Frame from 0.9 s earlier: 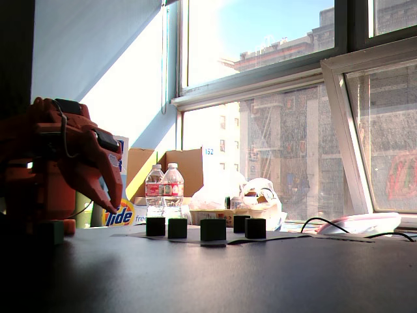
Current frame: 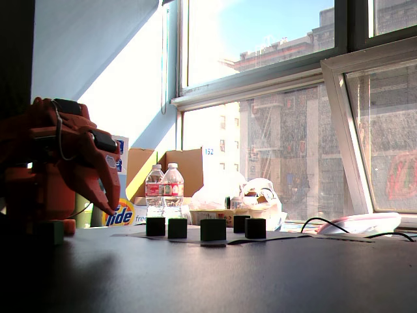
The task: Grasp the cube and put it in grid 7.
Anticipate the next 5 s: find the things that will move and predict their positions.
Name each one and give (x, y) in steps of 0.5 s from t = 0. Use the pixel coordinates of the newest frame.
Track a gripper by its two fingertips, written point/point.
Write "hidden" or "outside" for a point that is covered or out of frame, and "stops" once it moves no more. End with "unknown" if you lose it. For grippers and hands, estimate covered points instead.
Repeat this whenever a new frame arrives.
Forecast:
green cube: (48, 233) (48, 233) (48, 233) (48, 233) (48, 233) (54, 226) (64, 215) (83, 207) (137, 210) (190, 213) (215, 218)
orange robot gripper: (114, 215)/(115, 209) (114, 215)/(115, 209) (114, 215)/(115, 209) (92, 201)/(100, 195) (70, 187)/(84, 180) (61, 190)/(80, 183) (60, 204)/(84, 197) (70, 216)/(96, 209) (128, 217)/(145, 212) (185, 219)/(193, 215) (212, 218)/(217, 214)

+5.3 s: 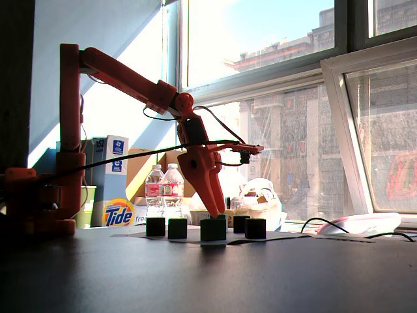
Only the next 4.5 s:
orange robot gripper: (216, 217)/(222, 213) (212, 162)/(222, 156) (152, 137)/(156, 132) (105, 187)/(107, 181) (92, 214)/(93, 208) (89, 219)/(89, 214) stops

